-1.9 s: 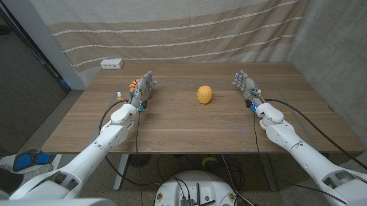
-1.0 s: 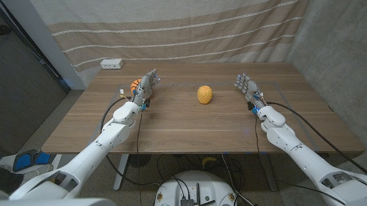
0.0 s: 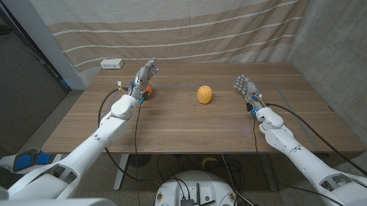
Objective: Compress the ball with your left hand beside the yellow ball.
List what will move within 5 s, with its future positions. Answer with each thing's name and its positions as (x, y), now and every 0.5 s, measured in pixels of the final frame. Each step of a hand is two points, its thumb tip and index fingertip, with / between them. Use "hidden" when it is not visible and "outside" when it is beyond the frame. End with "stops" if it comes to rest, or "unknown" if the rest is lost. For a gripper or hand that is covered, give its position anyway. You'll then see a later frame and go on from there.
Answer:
left robot hand: (154, 58)/(155, 63) (155, 58)/(154, 57) (155, 58)/(152, 52) (154, 58)/(149, 51) (151, 59)/(143, 50) (149, 62)/(138, 51) (147, 64)/(132, 51) (146, 67)/(128, 53) (144, 70)/(124, 57) (143, 73)/(121, 62) (144, 75)/(122, 65)

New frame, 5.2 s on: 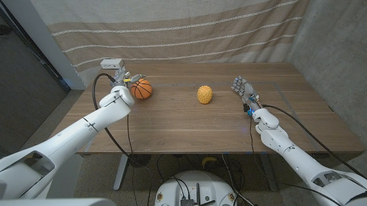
left robot hand: (145, 76)/(123, 66) (148, 77)/(128, 69) (149, 80)/(133, 72) (150, 83)/(138, 76) (151, 86)/(140, 77) (153, 88)/(142, 76) (152, 88)/(142, 76) (151, 88)/(143, 77) (150, 88)/(142, 77) (149, 86)/(141, 77) (150, 82)/(139, 73)

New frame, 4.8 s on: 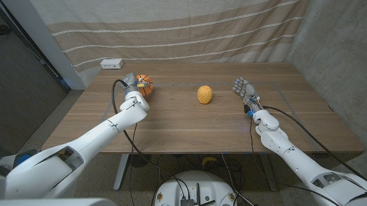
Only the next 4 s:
small orange basketball: (142, 85) (143, 80) (145, 76) (146, 73) (147, 72) (148, 71) (149, 71) stops
left robot hand: (149, 84)/(139, 75) (150, 79)/(138, 69) (152, 74)/(137, 66) (154, 71)/(136, 64) (154, 69)/(136, 64) (154, 67)/(138, 65) (153, 67)/(140, 65) (153, 66)/(143, 66) (153, 66)/(144, 66)
right robot hand: (241, 77)/(237, 80) (241, 77)/(237, 80) (242, 77)/(237, 80) (242, 76)/(238, 79) (242, 74)/(238, 76) (243, 71)/(239, 74) (244, 70)/(240, 72) stops

